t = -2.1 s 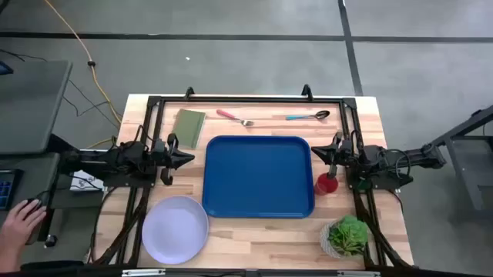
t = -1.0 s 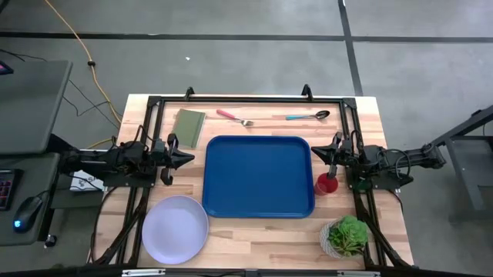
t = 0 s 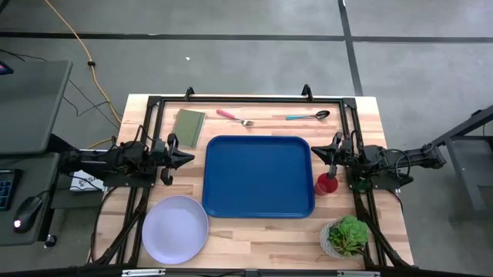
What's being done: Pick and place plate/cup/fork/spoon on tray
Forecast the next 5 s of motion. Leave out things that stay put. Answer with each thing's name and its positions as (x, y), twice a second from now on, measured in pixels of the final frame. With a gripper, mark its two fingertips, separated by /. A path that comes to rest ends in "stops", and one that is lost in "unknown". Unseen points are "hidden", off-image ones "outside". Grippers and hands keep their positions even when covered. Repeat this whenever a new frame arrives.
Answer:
lavender plate: (175, 229) (175, 229) (175, 229) (175, 229) (175, 229) (175, 229) (175, 229) (175, 229) (175, 229) (175, 229) (202, 211)
robot's left gripper: (194, 158)/(194, 158) (194, 158)/(194, 158) (194, 158)/(194, 158) (194, 158)/(194, 158) (194, 157)/(194, 157) (193, 155)/(193, 155) (198, 162)/(197, 167) (194, 188)/(191, 198) (190, 193)/(187, 203) (188, 198)/(187, 200) (192, 197)/(192, 197)

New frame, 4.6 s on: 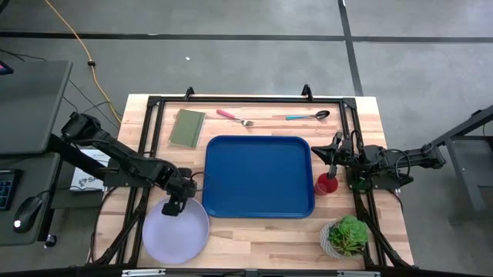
lavender plate: (176, 229) (208, 206) (240, 183) (254, 174) stops
robot's left gripper: (186, 199)/(186, 200) (199, 193)/(199, 193) (246, 153)/(246, 153) (249, 147)/(249, 147) (247, 149)/(247, 149) (246, 146)/(248, 150) (255, 125)/(257, 131) (227, 146)/(227, 153) (219, 149)/(219, 156) stops
robot's right gripper: (311, 148)/(311, 148) (311, 148)/(311, 148) (311, 148)/(311, 148) (311, 148)/(311, 148) (311, 148)/(311, 148) (311, 148)/(311, 148) (311, 148)/(311, 148) (311, 148)/(311, 148) (312, 147)/(312, 147) (316, 138)/(316, 135) (326, 170)/(331, 165)

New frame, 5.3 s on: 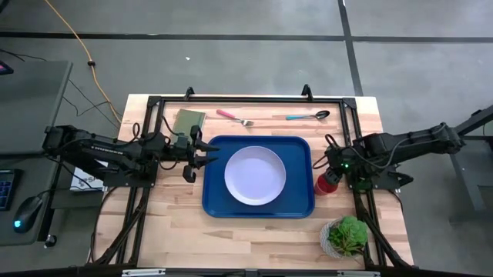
red cup: (326, 184) (326, 184) (326, 184) (329, 183) (308, 165) (303, 161) (298, 156) (293, 153) stops
robot's right gripper: (326, 177)/(331, 172) (329, 178)/(334, 173) (329, 181)/(333, 176) (335, 177)/(335, 177) (313, 158)/(313, 158) (304, 147)/(304, 147) (301, 151)/(301, 151) (298, 148)/(298, 148) (298, 148)/(298, 148) (298, 148)/(302, 143) (299, 137)/(304, 131)

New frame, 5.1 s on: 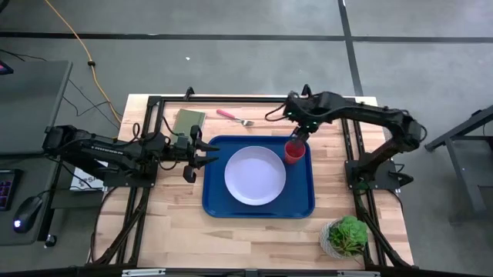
robot's left gripper: (220, 150)/(219, 157) (223, 150)/(223, 157) (224, 144)/(224, 151) (225, 143)/(226, 150) (246, 127)/(248, 133) (250, 124)/(252, 128) (228, 110)/(229, 115) (228, 106)/(228, 112) (228, 112)/(228, 117) (229, 113)/(228, 118) (223, 118)/(223, 118)
robot's right gripper: (300, 134)/(305, 128) (294, 138)/(297, 131) (292, 141)/(294, 133) (292, 142)/(294, 134) (292, 142)/(294, 134) (292, 142)/(294, 134) (292, 143)/(293, 135) (293, 137)/(296, 129) stops

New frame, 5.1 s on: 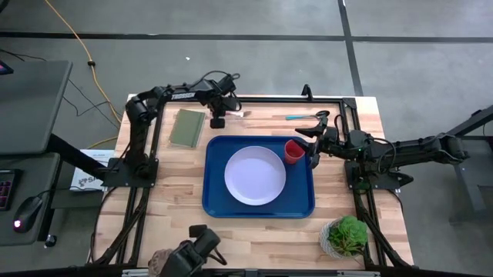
pink-handled fork: (226, 113) (217, 110) (214, 121) (214, 121) (214, 121) (215, 120) (218, 114) (221, 115) (218, 139) (216, 164) (215, 177)
robot's left gripper: (223, 114)/(223, 115) (228, 101)/(228, 101) (225, 102)/(225, 103) (213, 110)/(218, 115) (216, 112)/(221, 117) (215, 115)/(220, 120) (220, 113)/(220, 113) (228, 108)/(228, 108) (220, 158)/(220, 158) (217, 171)/(217, 171) (220, 168)/(220, 168)

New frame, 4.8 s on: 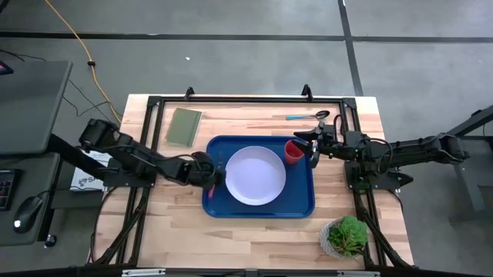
robot's left gripper: (219, 170)/(219, 170) (219, 167)/(219, 167) (218, 166)/(220, 166) (217, 159)/(221, 161) (213, 158)/(214, 159) (214, 183)/(214, 183) (213, 180)/(213, 180) (209, 184)/(209, 184) (211, 187)/(211, 187) (211, 188)/(211, 188) (214, 191)/(214, 191)

